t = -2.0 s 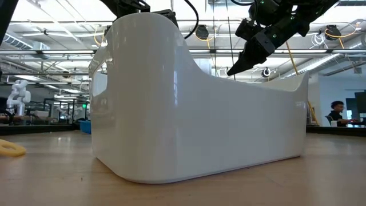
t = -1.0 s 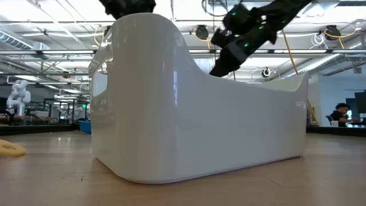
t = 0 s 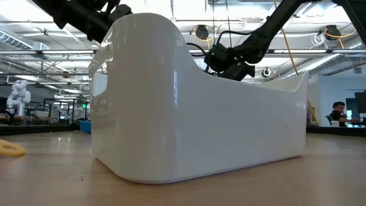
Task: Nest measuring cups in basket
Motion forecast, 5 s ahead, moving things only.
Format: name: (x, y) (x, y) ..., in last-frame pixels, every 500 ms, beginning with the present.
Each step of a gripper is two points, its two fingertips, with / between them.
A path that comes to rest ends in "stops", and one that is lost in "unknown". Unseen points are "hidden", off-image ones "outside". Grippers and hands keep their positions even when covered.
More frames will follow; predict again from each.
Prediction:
robot's left gripper: (150, 61)/(152, 55) (149, 61)/(152, 55) (149, 62)/(151, 55) (149, 62)/(151, 55) (149, 62)/(151, 55) (139, 70)/(141, 65) (125, 85)/(129, 82) (125, 85)/(129, 82) (111, 95)/(116, 92) (87, 111)/(93, 111) (88, 121)/(93, 121)
robot's right gripper: (195, 116)/(195, 116) (195, 126)/(196, 125) (197, 127)/(197, 127) (198, 128)/(198, 127) (198, 125)/(198, 125) (196, 99)/(195, 100) (195, 90)/(192, 91) (196, 105)/(193, 104) (197, 101)/(192, 102) (198, 87)/(194, 88) (201, 89)/(196, 90)

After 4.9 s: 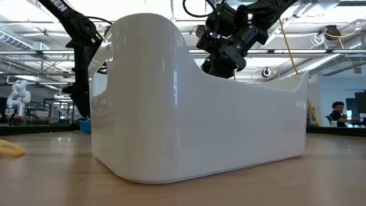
robot's left gripper: (87, 120)/(92, 120) (85, 127)/(90, 128) (94, 128)/(94, 128) (133, 83)/(133, 83) (160, 69)/(160, 69) (164, 94)/(164, 93) (156, 105)/(158, 103) (154, 97)/(163, 89) (106, 79)/(111, 70) (12, 83)/outside outside
robot's right gripper: (201, 89)/(196, 90) (200, 89)/(196, 90) (202, 91)/(198, 92) (213, 99)/(211, 100) (228, 87)/(228, 89) (234, 81)/(234, 83) (234, 81)/(234, 83) (234, 81)/(234, 83) (233, 80)/(233, 81) stops

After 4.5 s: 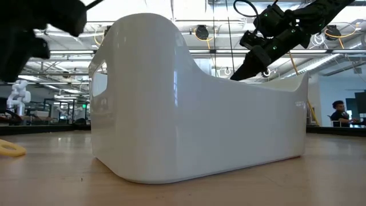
yellow measuring cup: (10, 148) (10, 148) (10, 148) (17, 143) hidden hidden hidden hidden hidden hidden hidden
robot's left gripper: (12, 83)/outside outside outside outside (27, 104)/(27, 104) (128, 72)/(128, 71) (155, 89)/(156, 89) (154, 102)/(154, 102) (153, 104)/(156, 101) (147, 106)/(153, 100) (141, 105)/(149, 98)
robot's right gripper: (231, 78)/(231, 80) (231, 78)/(231, 80) (231, 78)/(231, 80) (231, 78)/(231, 80) (231, 78)/(231, 80) (231, 77)/(231, 79) (231, 78)/(231, 80) (231, 78)/(231, 79) (229, 74)/(229, 76) (227, 70)/(226, 73) (227, 70)/(226, 73)

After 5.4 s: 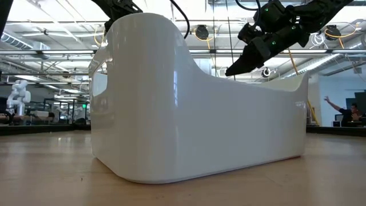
robot's left gripper: (140, 105)/(146, 100) (135, 98)/(140, 93) (142, 97)/(147, 94) (139, 110)/(144, 109) (144, 114)/(149, 112) (148, 113)/(153, 110) (148, 113)/(153, 110) (146, 113)/(149, 111) (150, 112)/(151, 108) (150, 110)/(152, 107) (132, 104)/(136, 101)
robot's right gripper: (227, 70)/(226, 73) (227, 70)/(226, 73) (215, 52)/(210, 57) (180, 58)/(180, 59) (164, 97)/(164, 97) (165, 113)/(165, 113) (171, 113)/(171, 113) (183, 114)/(183, 114) (183, 118)/(183, 118) stops

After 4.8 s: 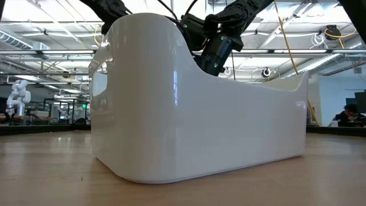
robot's left gripper: (140, 98)/(144, 95) (123, 115)/(127, 113) (129, 119)/(133, 116) (139, 116)/(143, 114) (120, 113)/(124, 112) (130, 128)/(134, 127) (144, 126)/(148, 124) (152, 123)/(156, 120) (142, 117)/(146, 115) (140, 80)/(143, 76) (139, 51)/(142, 46)
robot's right gripper: (182, 118)/(182, 118) (181, 117)/(181, 117) (179, 116)/(179, 116) (175, 113)/(175, 113) (181, 113)/(181, 113) (181, 122)/(181, 122) (175, 119)/(175, 119) (173, 117)/(173, 117) (180, 114)/(179, 114) (182, 81)/(179, 79) (177, 87)/(169, 87)

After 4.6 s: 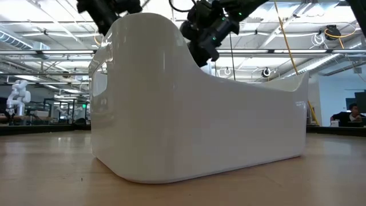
robot's left gripper: (139, 72)/(143, 68) (139, 45)/(141, 39) (126, 31)/(127, 24) (118, 40)/(120, 32) stops
robot's right gripper: (180, 75)/(176, 74) (176, 93)/(168, 92) (170, 104)/(160, 102) (168, 115)/(157, 112) (172, 120)/(161, 118) (167, 120)/(158, 117) (173, 124)/(163, 122) (170, 127)/(162, 124) (168, 126)/(163, 125) (174, 128)/(167, 126) (174, 127)/(167, 126)

